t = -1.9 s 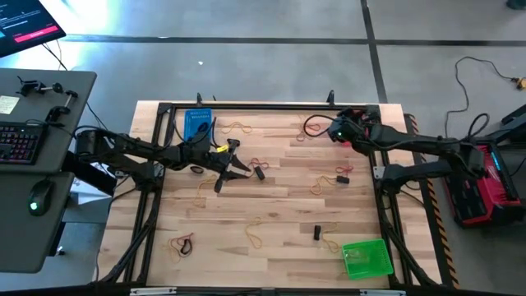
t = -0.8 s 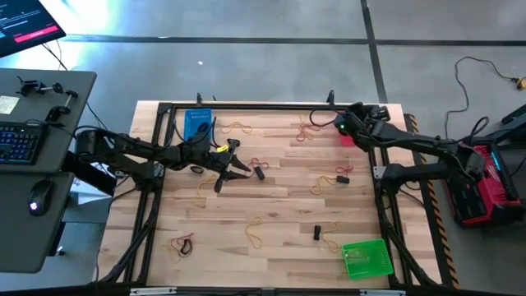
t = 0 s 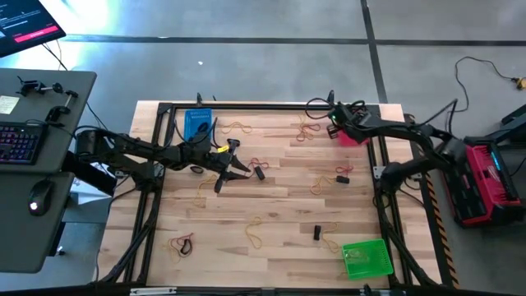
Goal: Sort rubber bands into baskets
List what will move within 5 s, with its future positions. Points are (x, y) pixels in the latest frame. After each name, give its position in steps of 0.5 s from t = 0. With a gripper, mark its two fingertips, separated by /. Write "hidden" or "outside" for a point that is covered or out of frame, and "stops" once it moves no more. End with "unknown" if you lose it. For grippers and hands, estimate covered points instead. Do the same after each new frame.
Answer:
robot's left gripper: (251, 172)/(249, 178) (251, 172)/(249, 178) (251, 172)/(249, 178) (251, 172)/(249, 178) (251, 171)/(249, 176) (248, 178)/(247, 181) (230, 203)/(230, 203) (207, 230)/(207, 230) (177, 251)/(177, 251) (168, 255)/(168, 256) (166, 248)/(164, 255)
robot's right gripper: (348, 122)/(348, 122) (342, 123)/(342, 123) (339, 121)/(344, 121) (338, 114)/(344, 114) (321, 109)/(321, 109) (300, 133)/(300, 132) (299, 148)/(299, 148) stops

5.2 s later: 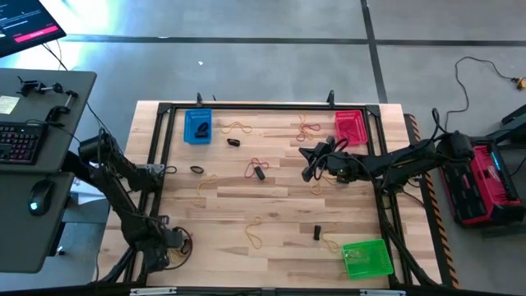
robot's left gripper: (164, 244)/(163, 252) (167, 246)/(166, 254) (164, 246)/(164, 251) (161, 256)/(161, 256) (186, 231)/(186, 231) (186, 230)/(186, 231) (176, 246)/(173, 254) (178, 249)/(177, 255) (177, 252)/(177, 252) stops
robot's right gripper: (299, 150)/(299, 150) (299, 150)/(299, 150) (299, 150)/(299, 150) (299, 151)/(299, 151) (292, 158)/(292, 158) stops

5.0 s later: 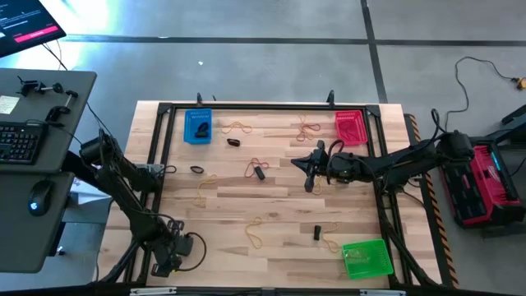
yellow rubber band: hidden hidden hidden hidden (187, 246) (215, 219) (243, 196) (250, 190) (251, 187) (253, 186) (259, 190)
robot's left gripper: (175, 255)/(175, 256) (172, 257)/(172, 257) (173, 257)/(173, 257) (173, 250)/(173, 250) (193, 232)/(193, 232) (229, 208)/(229, 208) (251, 193)/(251, 193) (254, 179)/(254, 179) stops
robot's right gripper: (291, 162)/(291, 162) (291, 162)/(291, 162) (291, 162)/(291, 161) (291, 162)/(291, 162) (291, 162)/(291, 162) (290, 169)/(290, 168) (288, 177)/(289, 176) (268, 191)/(269, 180) (250, 198)/(251, 184) (249, 191)/(250, 184) (251, 189)/(251, 189)

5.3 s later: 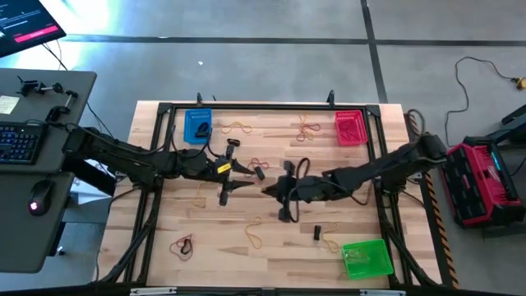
yellow rubber band: (262, 192) (312, 218) hidden hidden hidden hidden hidden hidden hidden hidden hidden
robot's left gripper: (255, 174)/(255, 182) (256, 169)/(256, 180) (257, 166)/(256, 177) (257, 160)/(257, 170) (257, 160)/(257, 170) (257, 160)/(257, 171) (256, 161)/(256, 171) (256, 161)/(256, 171) (256, 162)/(256, 172) (256, 161)/(256, 171) (241, 168)/(240, 178)
robot's right gripper: (263, 191)/(263, 191) (308, 211)/(308, 211) (352, 235)/(352, 235) (367, 251)/(367, 251) (370, 253)/(370, 253) (365, 249)/(365, 249) (366, 255)/(366, 254) (363, 261)/(363, 254) (355, 252)/(355, 252) (351, 249)/(351, 249) (355, 248)/(355, 248)

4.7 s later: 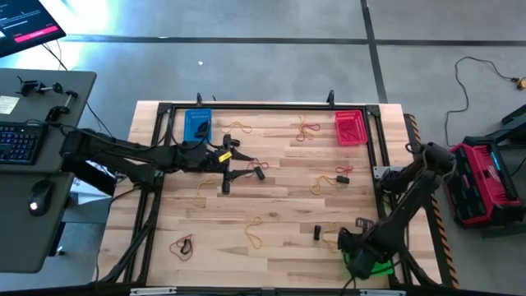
robot's left gripper: (254, 160)/(254, 170) (234, 173)/(233, 183) (236, 180)/(236, 180) (243, 185)/(243, 185) (248, 178)/(248, 178) (245, 173)/(246, 179) (246, 171)/(247, 175) (245, 167)/(245, 167) (254, 158)/(254, 158) stops
robot's right gripper: (355, 251)/(355, 251) (343, 228)/(343, 228) (309, 202)/(309, 202) (290, 171)/(290, 171) (289, 164)/(289, 164) (287, 164)/(287, 164) (287, 163)/(287, 163) (285, 165)/(286, 164) (265, 167)/(269, 159) (254, 165)/(258, 157) (259, 158)/(259, 158)

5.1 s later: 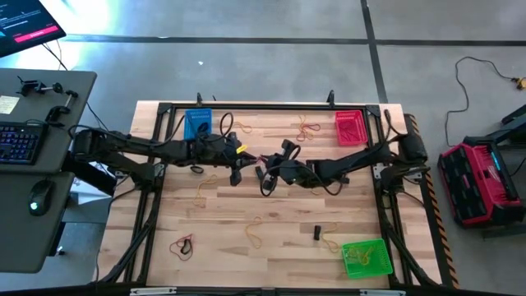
red rubber band: (260, 160) hidden hidden hidden hidden (345, 134) stops
robot's left gripper: (256, 159)/(256, 162) (258, 159)/(258, 166) (257, 166)/(257, 173) (257, 166)/(257, 173) (257, 166)/(257, 173) (257, 166)/(257, 173) (257, 166)/(257, 173) (256, 166)/(256, 173) (255, 179)/(254, 183) stops
robot's right gripper: (261, 156)/(261, 156) (293, 135)/(293, 135) (343, 118)/(343, 118) (351, 123)/(351, 123) (350, 124)/(351, 124) (348, 124)/(355, 122) (329, 135)/(329, 135) (335, 173)/(337, 170) (339, 184)/(343, 176) (338, 185)/(342, 178) (338, 180)/(338, 179)

